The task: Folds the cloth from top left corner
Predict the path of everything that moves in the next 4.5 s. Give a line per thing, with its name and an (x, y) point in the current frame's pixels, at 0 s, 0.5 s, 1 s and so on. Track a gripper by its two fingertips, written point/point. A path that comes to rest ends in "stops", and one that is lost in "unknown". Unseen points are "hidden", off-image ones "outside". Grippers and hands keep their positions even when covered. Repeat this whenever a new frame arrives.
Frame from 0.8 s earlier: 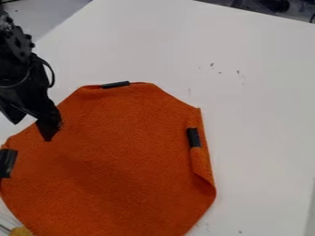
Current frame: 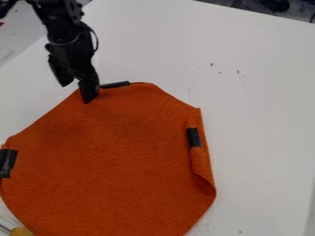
orange cloth with black tape: (111, 172) (111, 172) (111, 172) (111, 172) (109, 164) (111, 139) (110, 136) (113, 146) (113, 149) (114, 150)
black robot gripper: (87, 103)/(64, 86) (108, 90)/(89, 71) (122, 87)/(103, 70) (122, 89)/(110, 79) (121, 83)/(114, 80) (118, 67)/(113, 63) (107, 68)/(101, 65) (113, 101)/(106, 97) (115, 123)/(109, 118) (122, 145)/(106, 139)

